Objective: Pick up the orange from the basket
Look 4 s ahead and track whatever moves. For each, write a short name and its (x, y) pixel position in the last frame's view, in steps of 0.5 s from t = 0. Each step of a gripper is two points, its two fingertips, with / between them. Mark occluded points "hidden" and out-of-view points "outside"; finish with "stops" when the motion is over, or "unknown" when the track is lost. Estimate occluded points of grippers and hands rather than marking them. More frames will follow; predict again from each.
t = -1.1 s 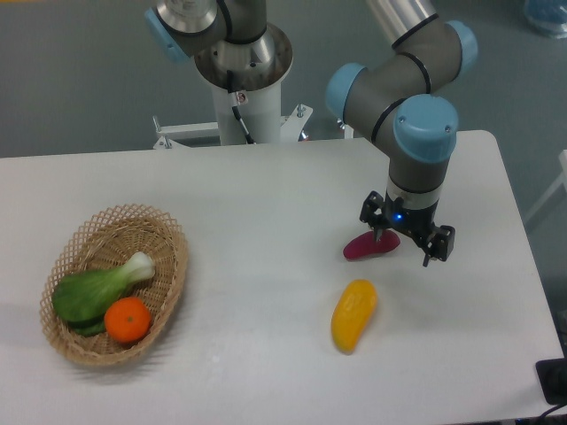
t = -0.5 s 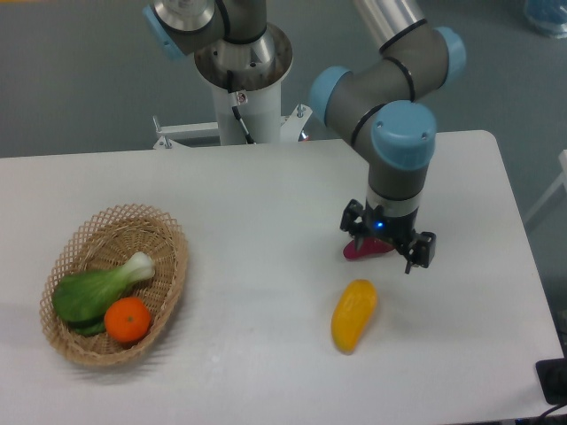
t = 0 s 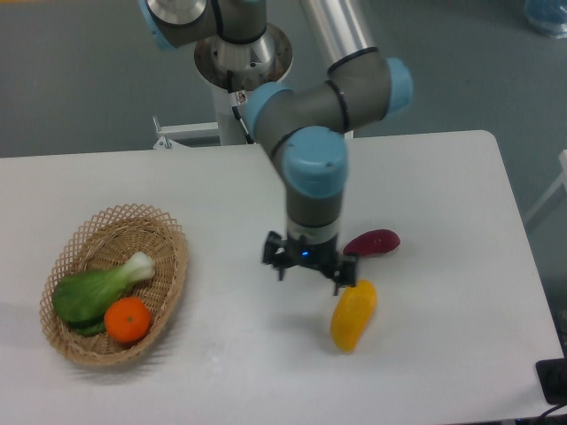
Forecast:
orange: (128, 320) (128, 320) (128, 320) (128, 320) (128, 320) (128, 321) (127, 324) (174, 326) (284, 319)
gripper: (329, 291)/(278, 278) (226, 310)/(172, 303) (168, 307)/(114, 303) (153, 309)/(101, 305) (152, 313)/(102, 310) (150, 316)/(104, 314) (139, 317)/(99, 314) (182, 324)/(138, 322) (324, 309)/(281, 306)

